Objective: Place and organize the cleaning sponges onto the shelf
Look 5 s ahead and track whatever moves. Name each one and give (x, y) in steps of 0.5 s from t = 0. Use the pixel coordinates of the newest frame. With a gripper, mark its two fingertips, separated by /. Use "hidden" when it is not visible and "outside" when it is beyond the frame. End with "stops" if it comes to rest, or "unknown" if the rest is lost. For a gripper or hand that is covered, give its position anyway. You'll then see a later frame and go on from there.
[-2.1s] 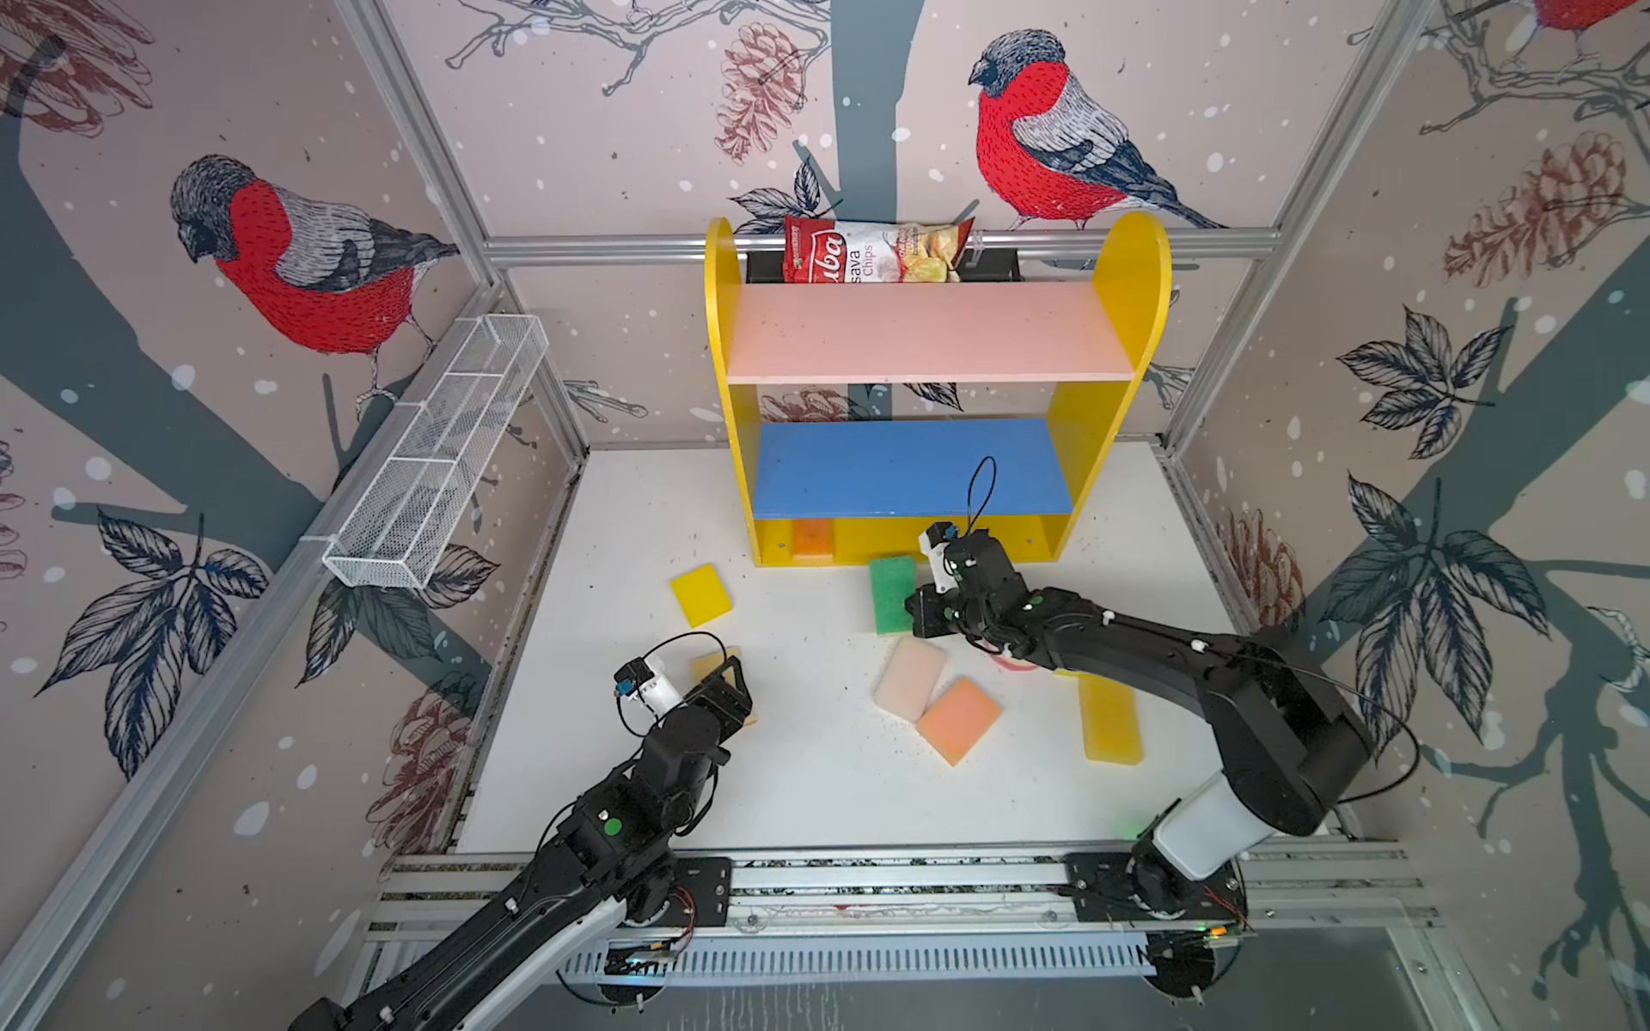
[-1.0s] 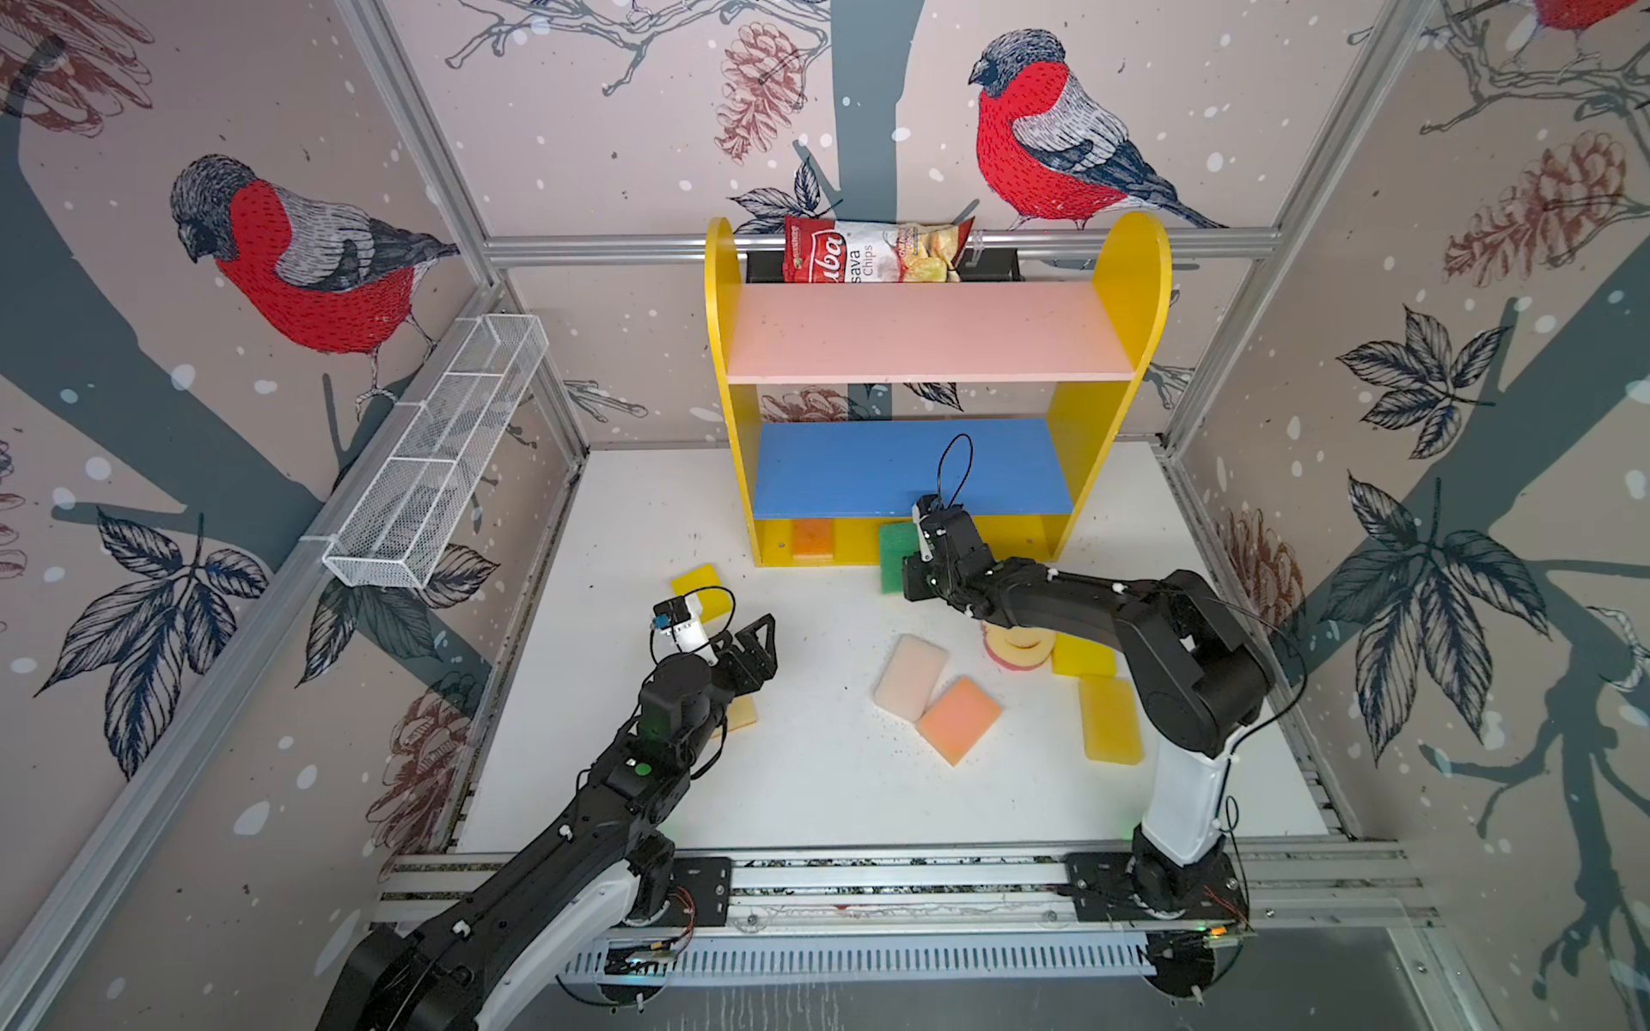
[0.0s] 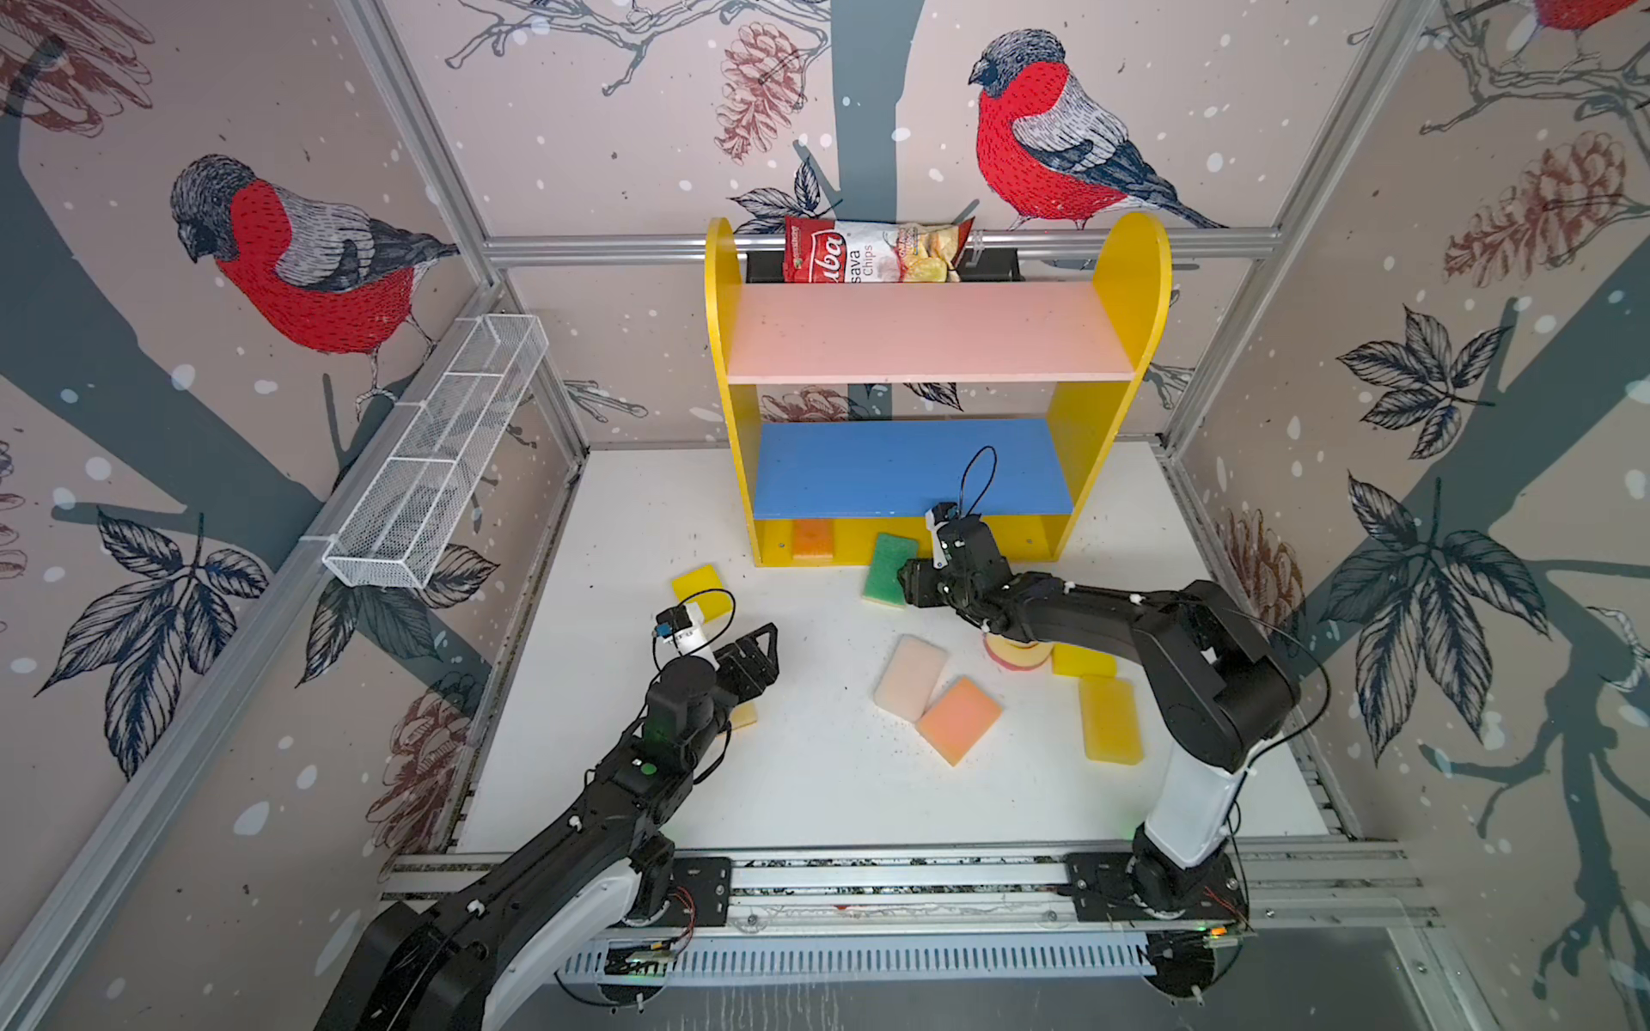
robot's right gripper: (899, 574)/(930, 572) (916, 603)/(917, 603) (909, 620)/(910, 620) (898, 621)/(899, 621) (909, 597)/(910, 597) (890, 606)/(891, 606) (883, 593)/(885, 594) (887, 586)/(889, 587) (893, 596)/(898, 598) (879, 590)/(883, 593) (870, 576)/(874, 579)

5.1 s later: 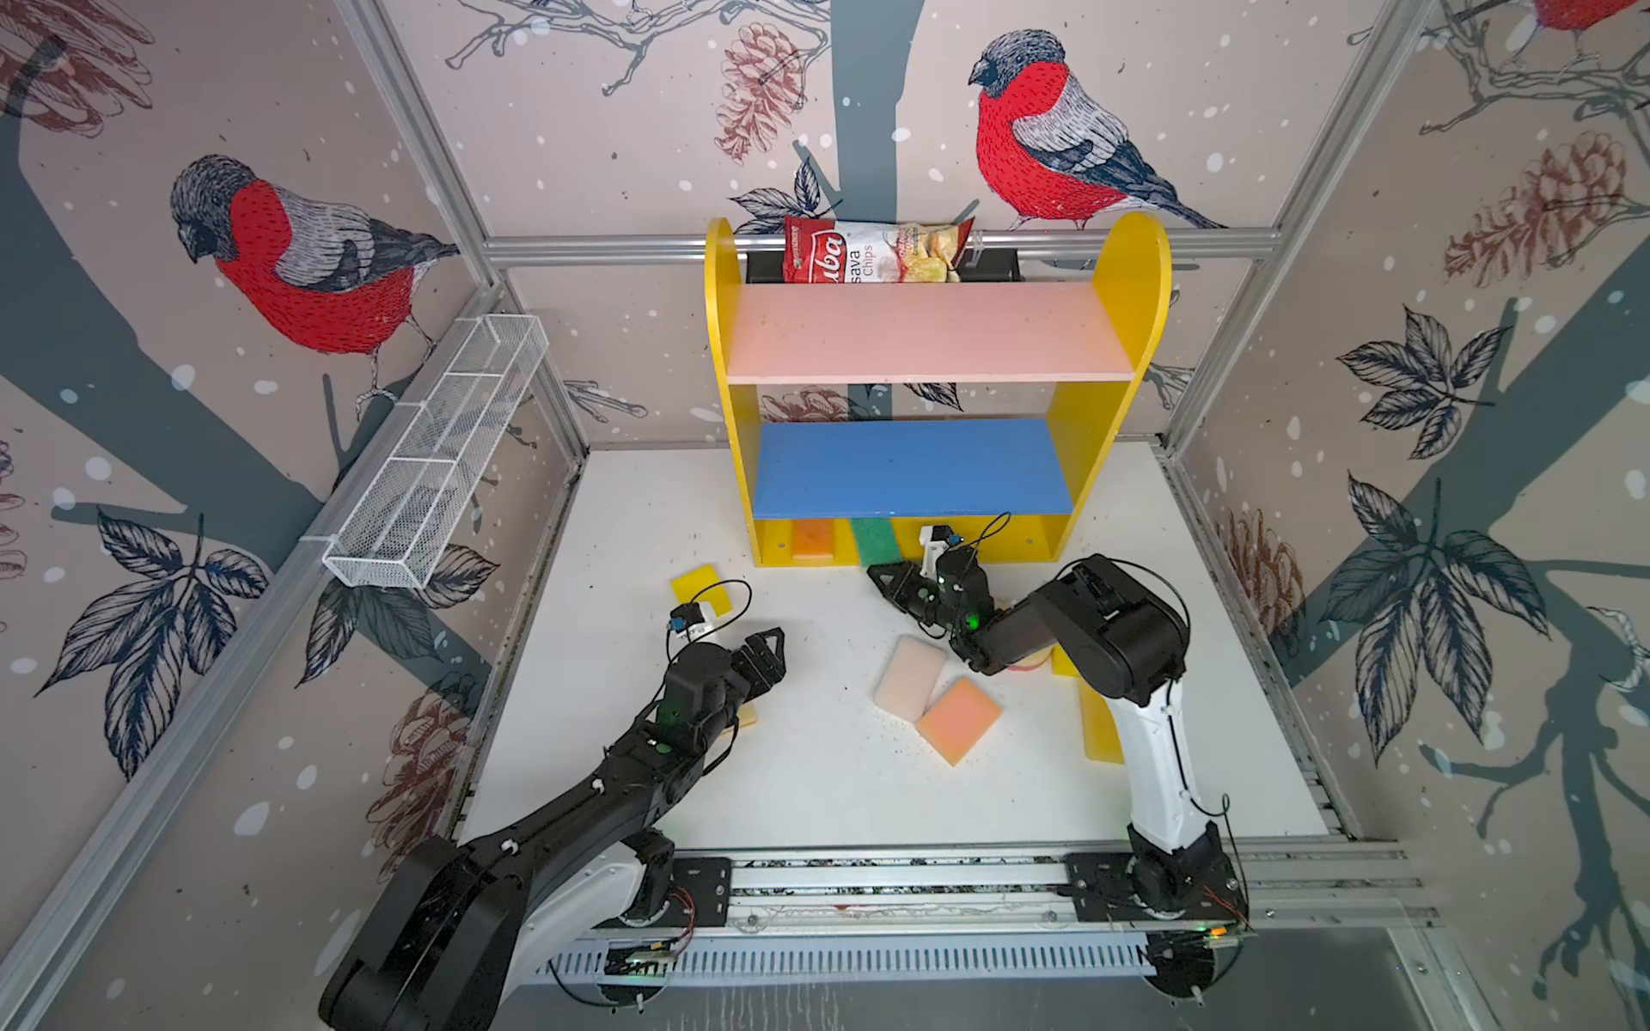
robot's right gripper: (868, 574)/(871, 577) (861, 569)/(865, 572) (870, 564)/(874, 567) (868, 561)/(872, 564) (869, 562)/(873, 565) (896, 579)/(903, 583) (971, 580)/(982, 583) (947, 573)/(968, 583) (906, 552)/(922, 566) (896, 546)/(902, 552) (893, 542)/(901, 552)

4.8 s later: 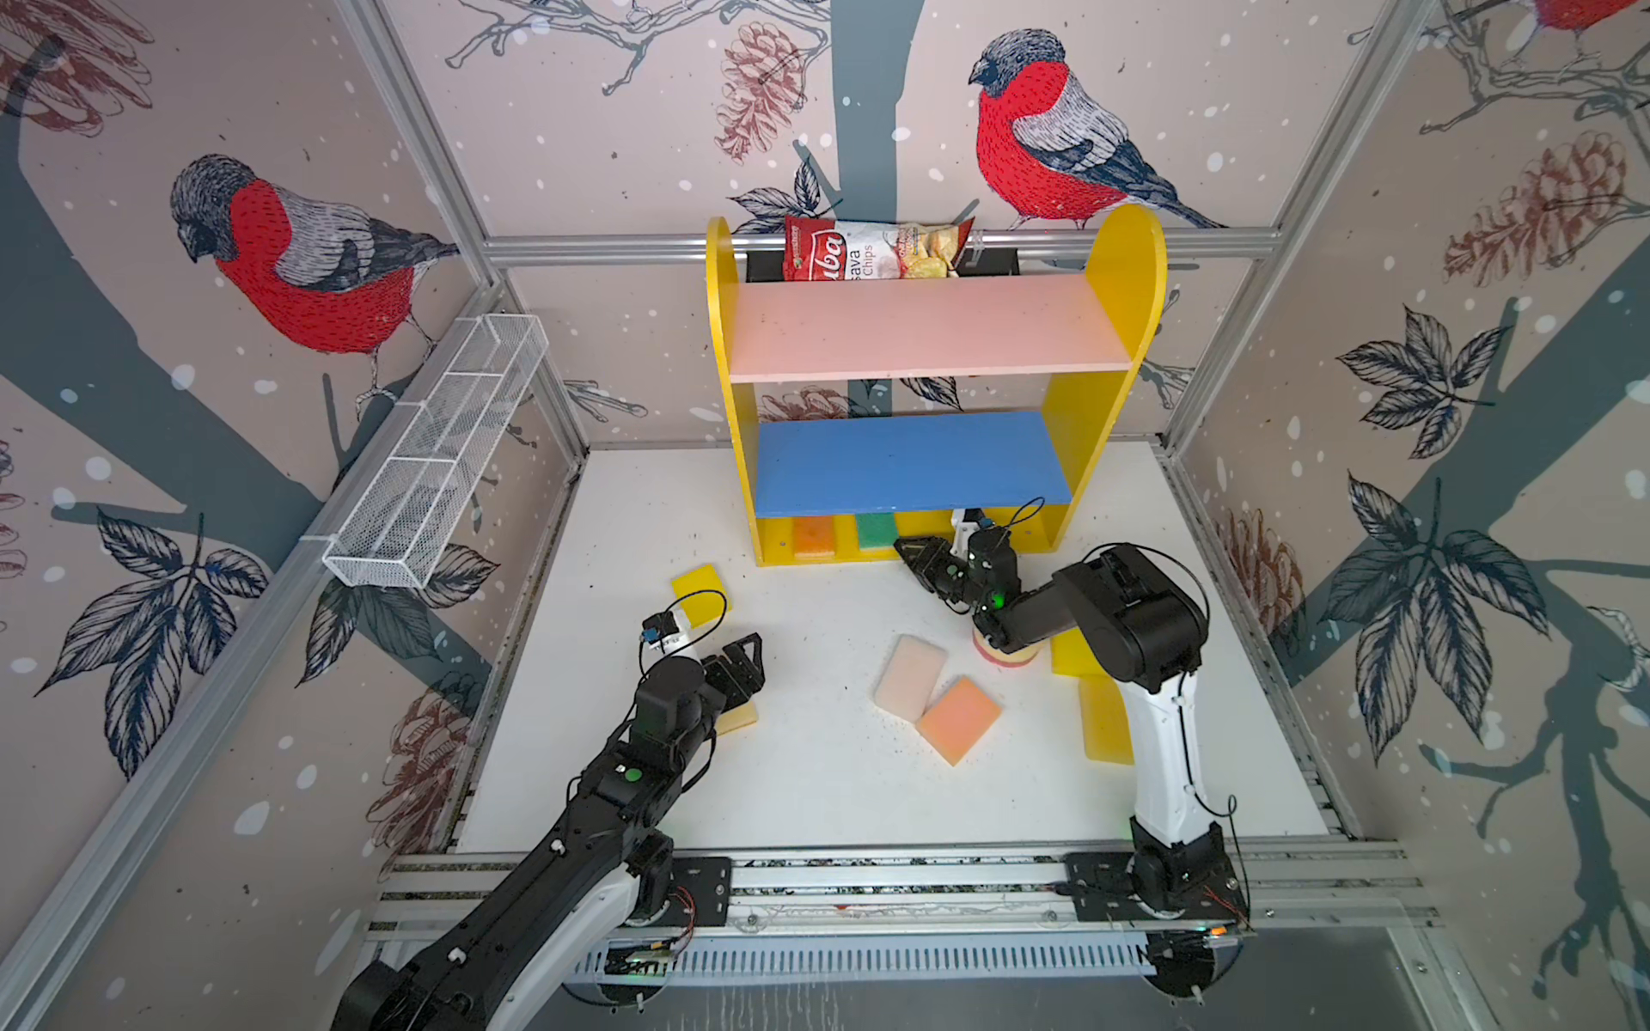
robot's left gripper: (718, 657)/(757, 638) (716, 665)/(755, 644) (717, 666)/(756, 644) (717, 666)/(756, 644) (710, 652)/(751, 629) (781, 639)/(810, 624) (849, 631)/(880, 622) (871, 629)/(901, 622) (889, 647)/(911, 645) (917, 635)/(919, 635) (896, 623)/(926, 623)
robot's right gripper: (894, 544)/(901, 552) (897, 538)/(905, 548) (891, 534)/(900, 545) (892, 536)/(901, 546) (900, 548)/(909, 560) (930, 605)/(951, 618) (1003, 647)/(1037, 663) (1019, 635)/(1052, 653) (1027, 632)/(1059, 650) stops

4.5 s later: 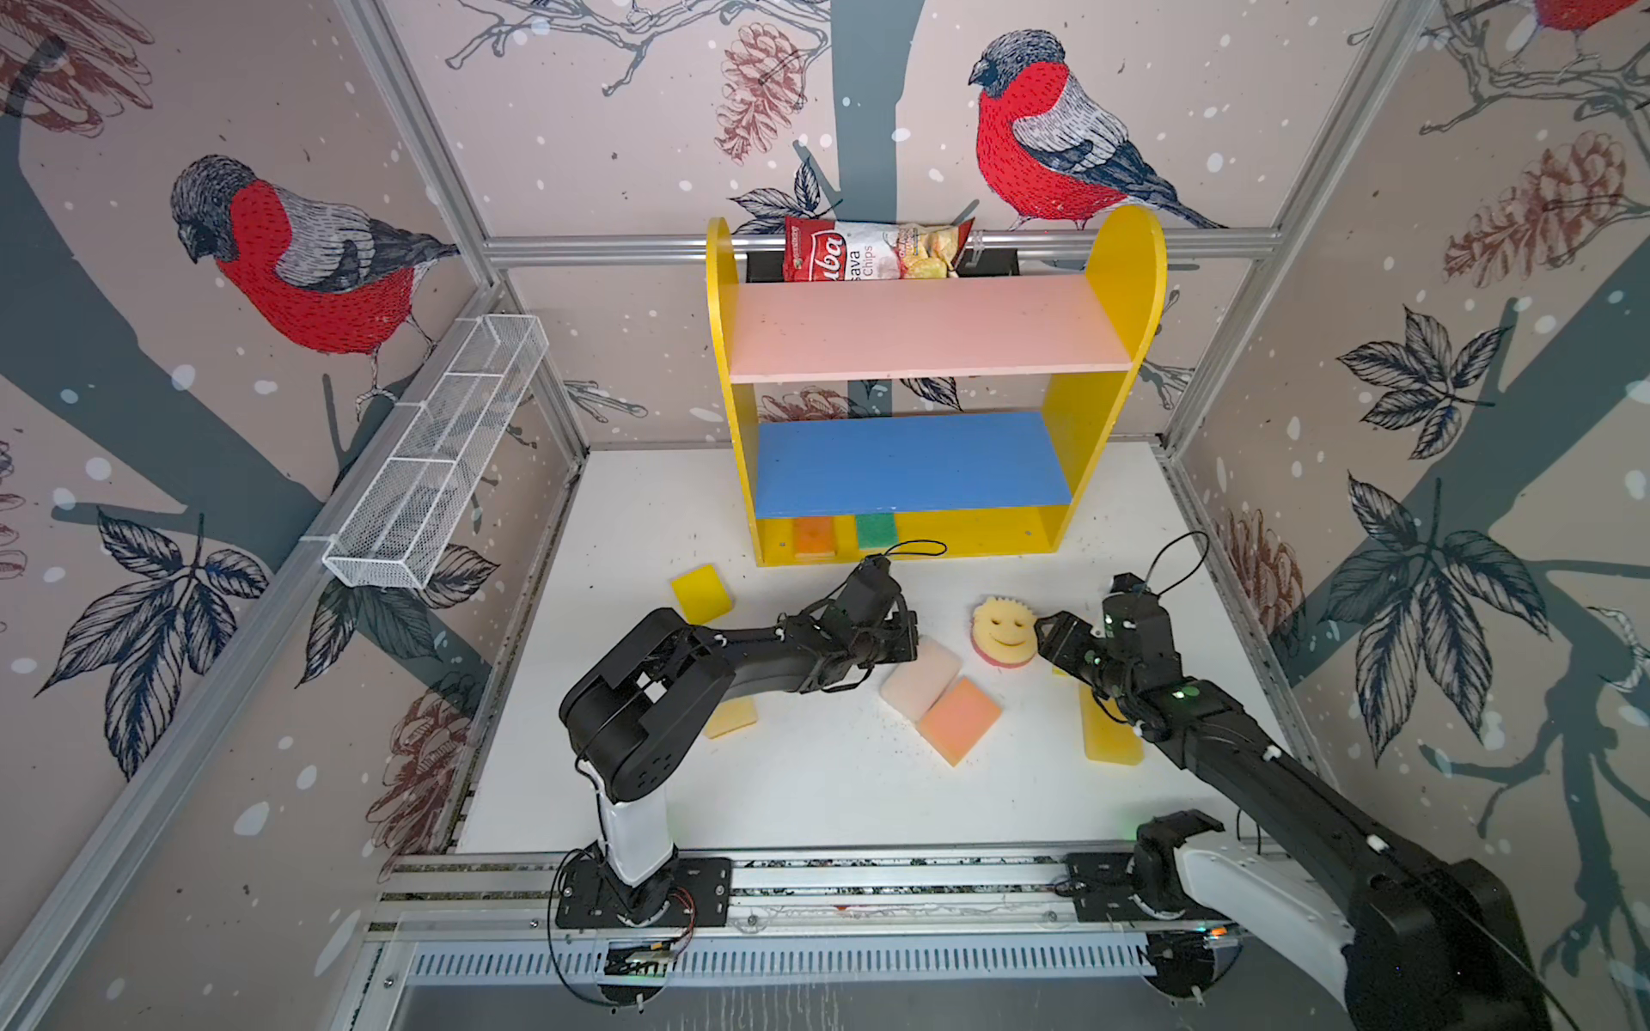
pale beige sponge: (918, 678) (919, 677) (920, 675) (923, 661) (880, 620) (842, 592) (833, 592) (857, 587) (862, 585) (903, 583) (955, 580)
round smiley sponge: (1006, 631) (1006, 631) (1006, 631) (1006, 631) (981, 629) (867, 652) (838, 659) stops
robot's left gripper: (917, 635)/(919, 635) (896, 623)/(926, 623) (898, 662)/(917, 665) (913, 656)/(915, 656) (862, 607)/(864, 607) (823, 589)/(825, 588) (810, 588)/(812, 587) (841, 583)/(843, 583) (846, 587)/(848, 586) (807, 588)/(845, 576) (735, 597)/(788, 572)
robot's right gripper: (1038, 623)/(1069, 641) (1034, 622)/(1065, 641) (1032, 626)/(1063, 645) (1029, 624)/(1059, 644) (997, 626)/(1028, 642) (860, 646)/(889, 650) (927, 578)/(955, 588) (900, 612)/(925, 614) (874, 608)/(887, 609) (902, 584)/(903, 584) (969, 593)/(970, 593)

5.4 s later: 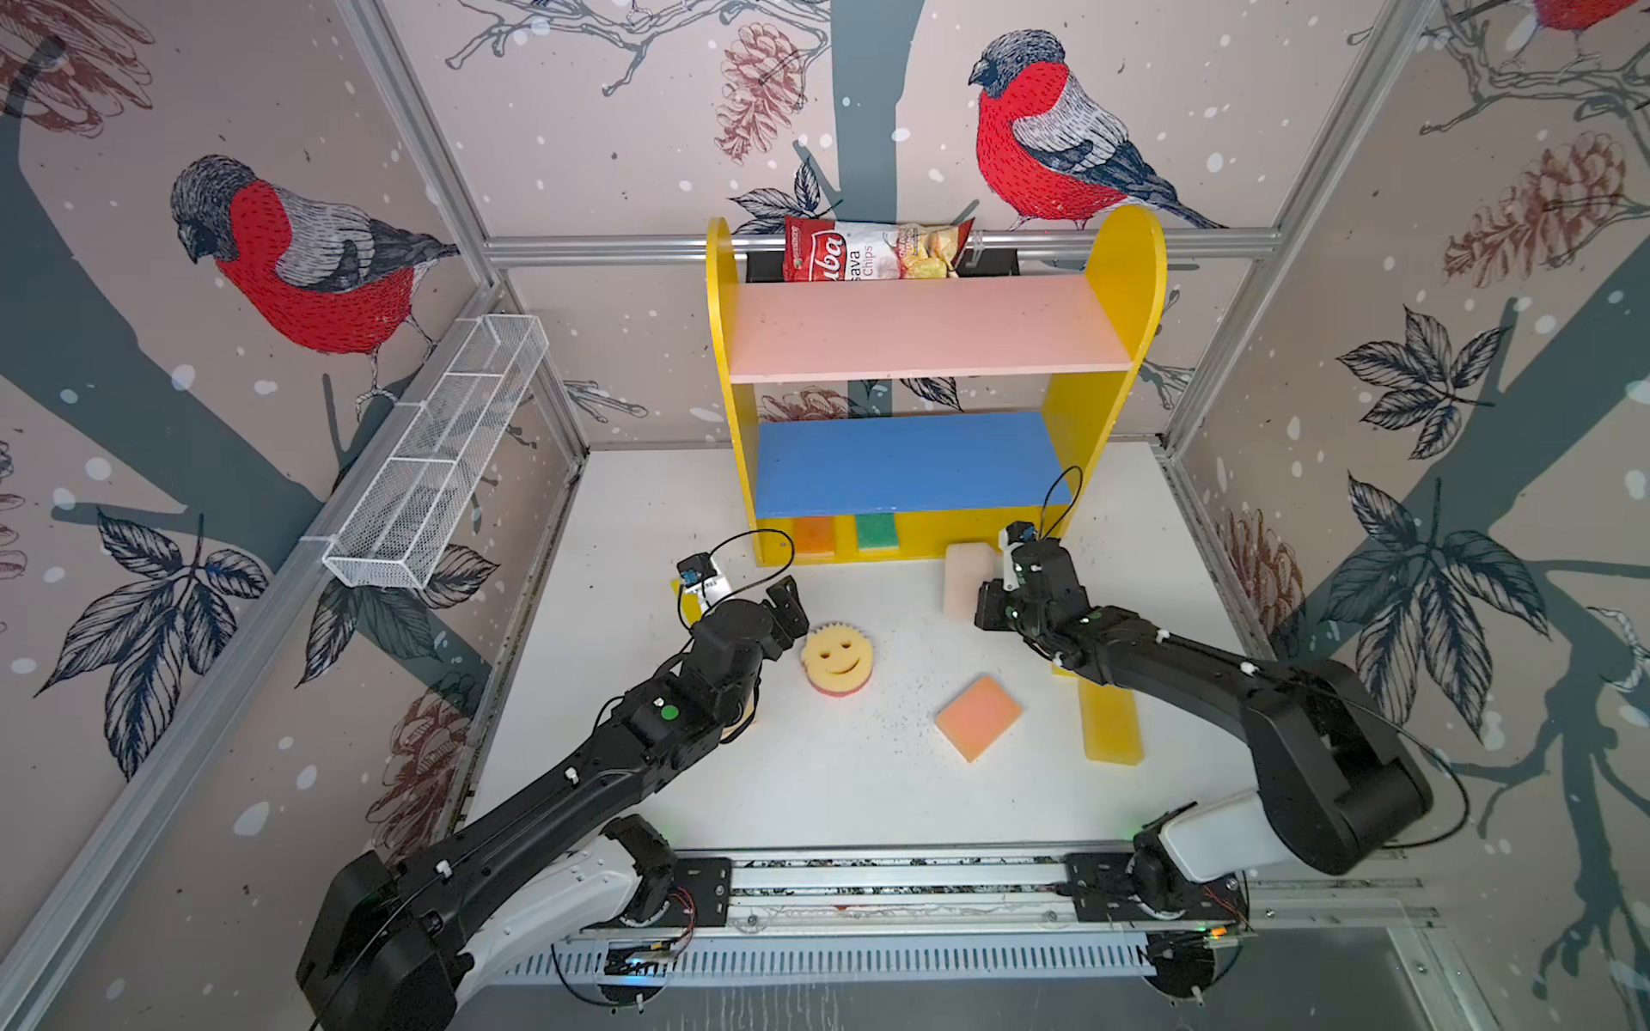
pale beige sponge: (969, 580) (959, 546) (957, 543) (957, 541) (955, 541) (944, 563) (928, 600) (916, 629) stops
robot's right gripper: (981, 592)/(982, 592) (966, 558)/(970, 558) (960, 551)/(989, 553) (958, 574)/(993, 580) (953, 563)/(982, 575) (968, 575)/(969, 575) (946, 625)/(947, 625) (923, 653)/(947, 654) (963, 643)/(996, 648) (985, 691)/(1025, 700) (984, 693)/(1006, 701)

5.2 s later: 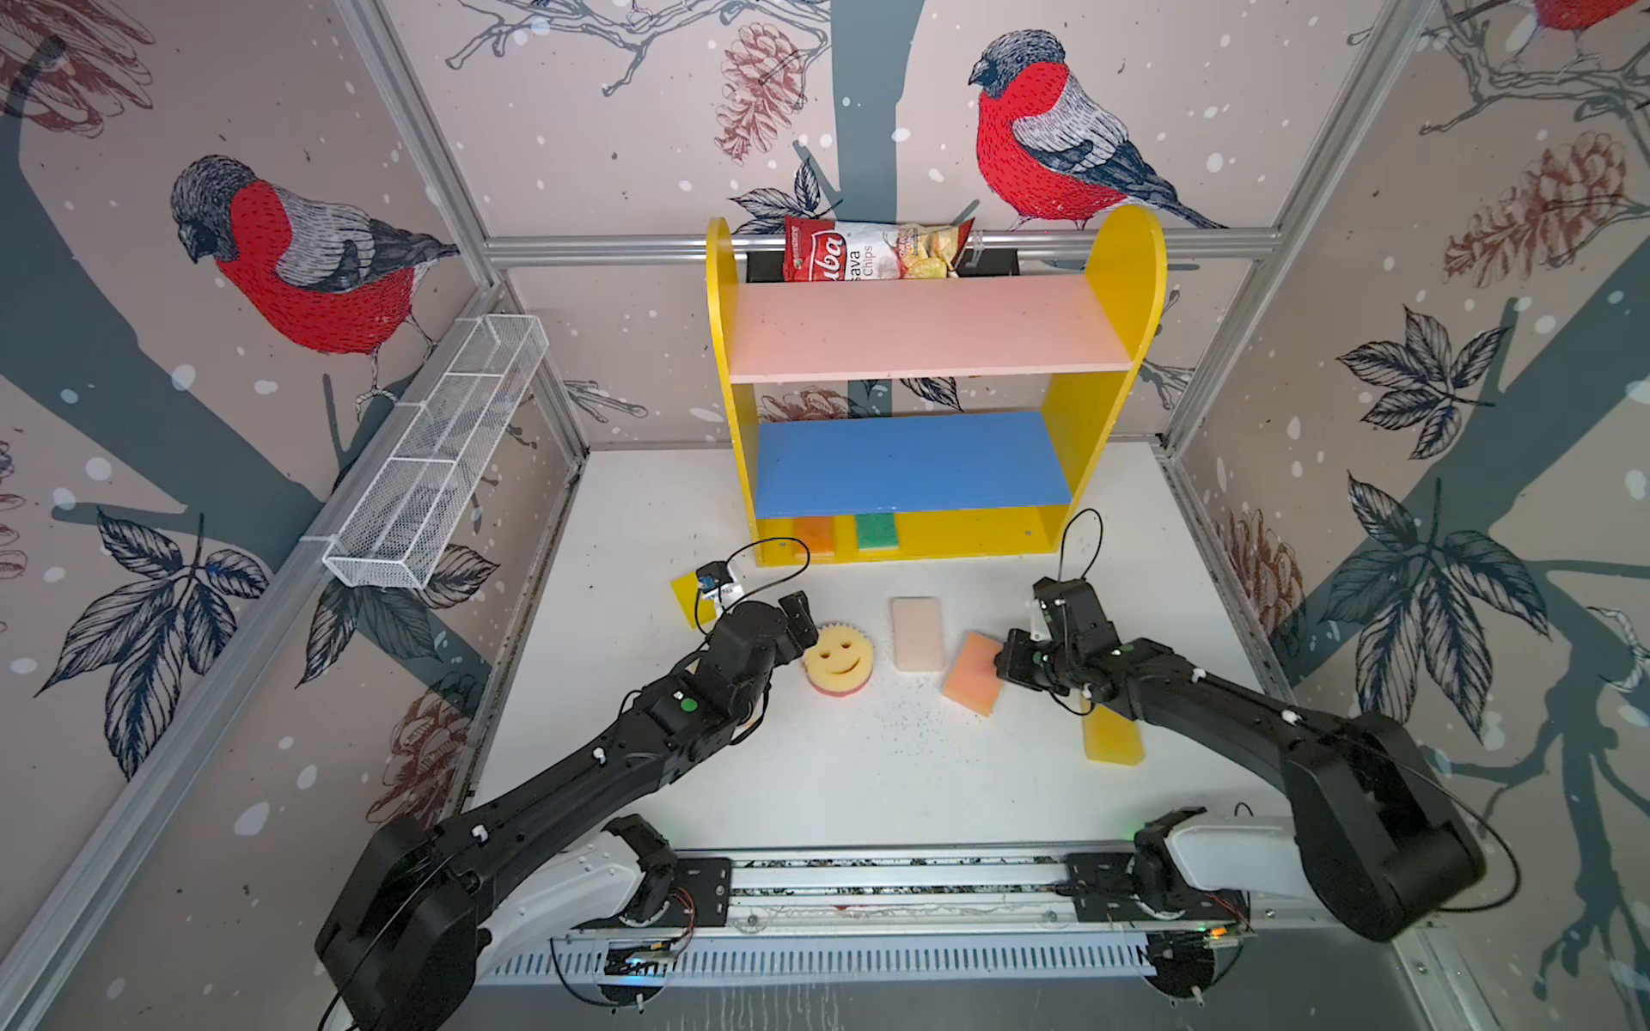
pale beige sponge: (918, 631) (897, 603) (887, 588) stops
salmon orange sponge: (974, 670) (959, 601) (954, 567) (951, 570) (951, 570) (951, 565) (951, 549) (950, 543) stops
robot's right gripper: (995, 659)/(997, 660) (976, 587)/(977, 587) (965, 553)/(969, 552) (957, 542)/(984, 539) (940, 594)/(941, 594) (952, 602)/(953, 602) (957, 586)/(958, 587) (947, 585)/(948, 586) (951, 574)/(951, 574) (933, 571)/(934, 572) (943, 562)/(944, 563)

